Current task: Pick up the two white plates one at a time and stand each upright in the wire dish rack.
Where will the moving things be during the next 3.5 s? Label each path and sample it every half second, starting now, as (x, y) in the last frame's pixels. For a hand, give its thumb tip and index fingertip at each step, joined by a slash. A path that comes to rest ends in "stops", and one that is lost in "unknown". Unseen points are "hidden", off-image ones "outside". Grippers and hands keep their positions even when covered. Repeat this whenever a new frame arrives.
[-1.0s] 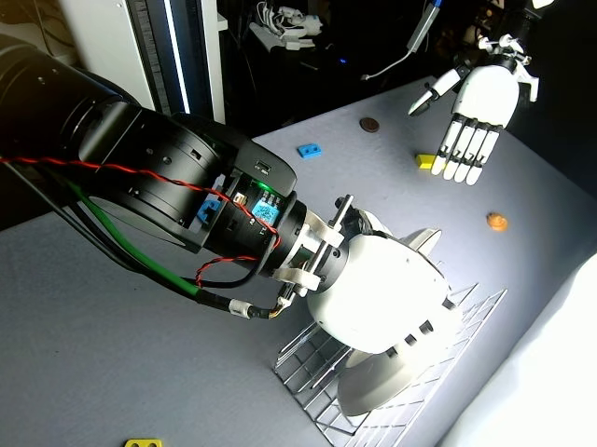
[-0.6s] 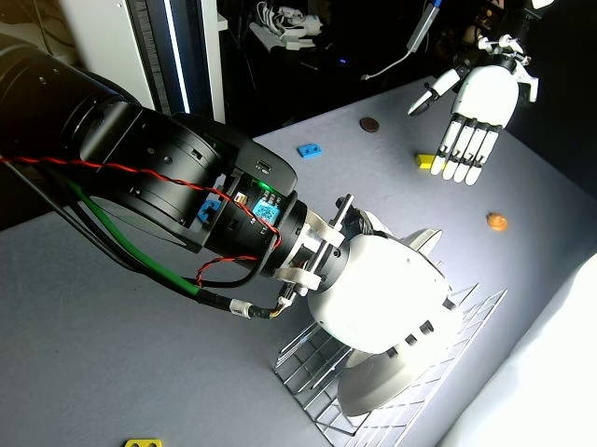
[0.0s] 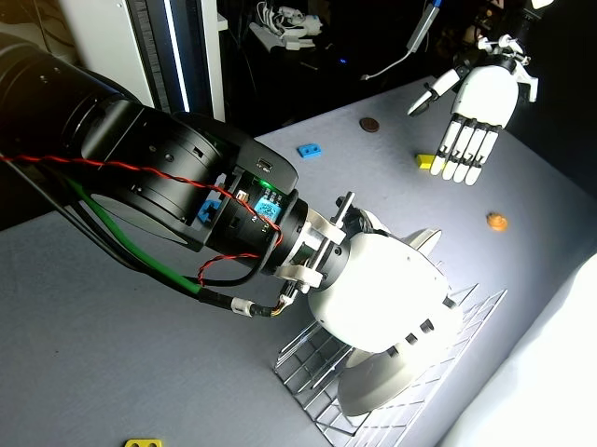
left white robot hand: (413, 300)/(443, 321) (414, 293)/(444, 318) (405, 281)/(436, 311) (409, 276)/(445, 305) (418, 267)/(461, 294) (442, 242)/(501, 270) (452, 209)/(524, 223) (416, 160)/(485, 175)
right white robot hand: (409, 114)/(434, 173) (408, 114)/(432, 173) (407, 115)/(431, 173) (407, 115)/(430, 173) (407, 115)/(430, 173) (406, 114)/(429, 173) (403, 110)/(425, 169) (393, 88)/(415, 145)

